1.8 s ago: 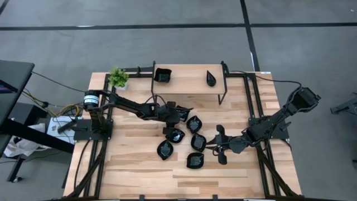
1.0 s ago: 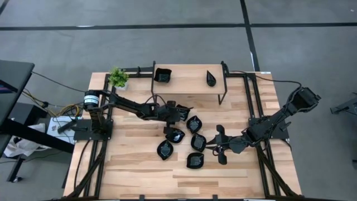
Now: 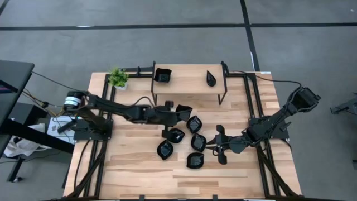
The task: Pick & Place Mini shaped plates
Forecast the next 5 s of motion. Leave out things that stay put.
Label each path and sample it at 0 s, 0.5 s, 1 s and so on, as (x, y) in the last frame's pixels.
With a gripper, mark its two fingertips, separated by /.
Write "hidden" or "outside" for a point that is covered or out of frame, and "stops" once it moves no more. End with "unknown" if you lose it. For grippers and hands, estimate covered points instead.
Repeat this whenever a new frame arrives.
black square mini plate: (184, 113) (179, 111) (173, 106) (162, 87) (155, 71) (155, 70) (158, 72) (161, 74) stops
robot's left gripper: (180, 120)/(180, 120) (175, 122)/(175, 122) (171, 117)/(171, 117) (162, 95)/(162, 95) (156, 79)/(156, 79) (157, 79)/(157, 79) (161, 80)/(162, 80) (160, 76)/(161, 79) (159, 78)/(160, 82) (159, 113)/(159, 117) (154, 128)/(154, 132)

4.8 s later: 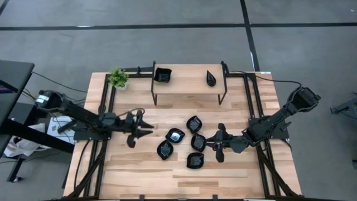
robot's right gripper: (204, 143)/(204, 141) (200, 150)/(200, 147) (200, 134)/(201, 131) (200, 123)/(202, 121) stops

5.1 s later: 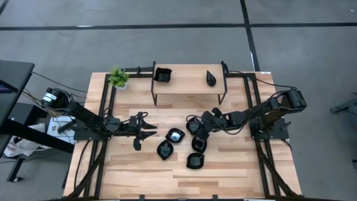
black leaf-shaped mini plate: (194, 126) (194, 126) (194, 126) (194, 126) (194, 126) (194, 126) (194, 126) (194, 126) (194, 127) (188, 126) (187, 107)
robot's right gripper: (199, 124)/(200, 121) (209, 133)/(212, 127) (213, 139)/(216, 132) (203, 136)/(207, 130) (199, 124)/(204, 119) (196, 124)/(201, 120) (196, 126)/(199, 122) (197, 125)/(198, 123) (197, 124)/(198, 124) (191, 121)/(191, 121) (187, 112)/(187, 112)

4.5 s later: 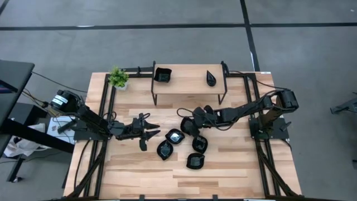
black leaf-shaped mini plate: (188, 126) (187, 107) (185, 87) (185, 77) (187, 77) (185, 80) stops
robot's right gripper: (191, 121)/(191, 121) (187, 112)/(187, 112) (186, 82)/(186, 82) (190, 73)/(190, 73) (191, 73)/(191, 72) (192, 73)/(193, 72) (200, 86)/(201, 84) (204, 134)/(205, 132) (204, 142)/(205, 140) (203, 141)/(205, 136) (203, 141)/(206, 136)

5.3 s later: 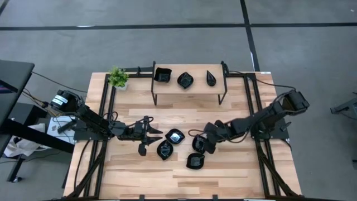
black leaf-shaped mini plate: (200, 144) (199, 145) (200, 145) (199, 146) (194, 131) (190, 116) (186, 102) (185, 89) (185, 76) (184, 78) (184, 80)
robot's right gripper: (203, 141)/(206, 137) (203, 144)/(205, 140) (203, 144)/(204, 141) (203, 142)/(203, 141) (202, 138)/(202, 138) (198, 127)/(198, 127) (189, 91)/(189, 91) (187, 71)/(187, 71) (191, 73)/(191, 73) (191, 75)/(192, 74) (195, 76)/(196, 75)

